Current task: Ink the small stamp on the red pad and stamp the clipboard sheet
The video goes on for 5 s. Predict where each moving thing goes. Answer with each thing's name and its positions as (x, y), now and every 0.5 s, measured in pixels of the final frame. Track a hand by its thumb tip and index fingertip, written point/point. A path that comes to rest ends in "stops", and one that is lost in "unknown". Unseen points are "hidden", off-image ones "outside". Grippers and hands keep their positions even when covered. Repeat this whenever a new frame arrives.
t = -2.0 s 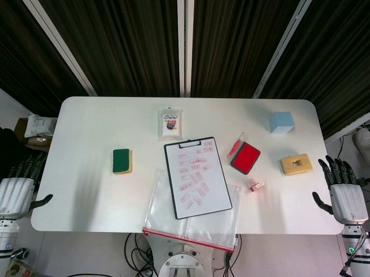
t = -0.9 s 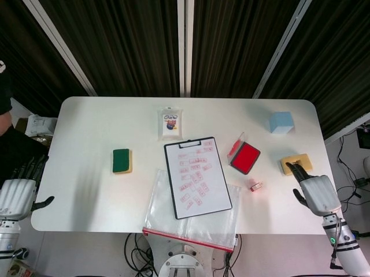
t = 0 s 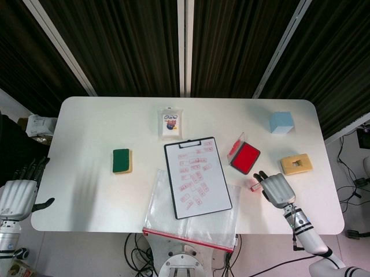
small red and white stamp: (257, 186) (257, 186) (257, 186) (256, 186) (257, 185) (258, 170) (253, 154) (250, 155) (249, 155) (247, 153) (239, 156)
right robot hand: (262, 191)/(254, 175) (259, 190)/(253, 178) (258, 189)/(253, 179) (256, 189)/(253, 180) (257, 187)/(253, 179) (257, 173)/(254, 164) (253, 157)/(248, 147) (250, 159)/(246, 148) (249, 158)/(245, 148) (246, 157)/(243, 147) (238, 159)/(234, 150)

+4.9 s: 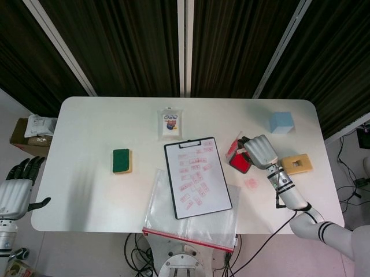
small red and white stamp: (243, 150) (221, 180) (213, 196) (210, 200) (210, 200) (210, 200) (210, 200) (211, 192) (240, 185) (258, 183) (254, 184)
left robot hand: (50, 199)/(45, 157) (47, 200)/(40, 159) (45, 201)/(38, 160) (46, 201)/(39, 160) (44, 201)/(37, 160) (43, 201)/(36, 160) (43, 201)/(34, 160) (44, 201)/(36, 160) (48, 200)/(42, 159) (51, 201)/(47, 160) (51, 201)/(46, 160)
right robot hand: (243, 154)/(239, 144) (221, 183)/(214, 175) (214, 198)/(205, 191) (211, 202)/(202, 195) (210, 202)/(201, 195) (210, 202)/(201, 195) (211, 202)/(202, 196) (212, 195)/(205, 187) (241, 188)/(236, 179) (258, 186)/(254, 178) (254, 186)/(250, 178)

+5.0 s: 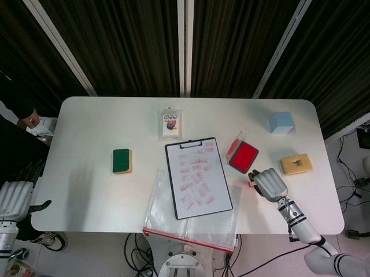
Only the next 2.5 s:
right robot hand: (254, 186)/(250, 178) (254, 187)/(249, 178) (254, 188)/(249, 179) (254, 188)/(249, 179) (254, 188)/(247, 177) (258, 188)/(244, 165)

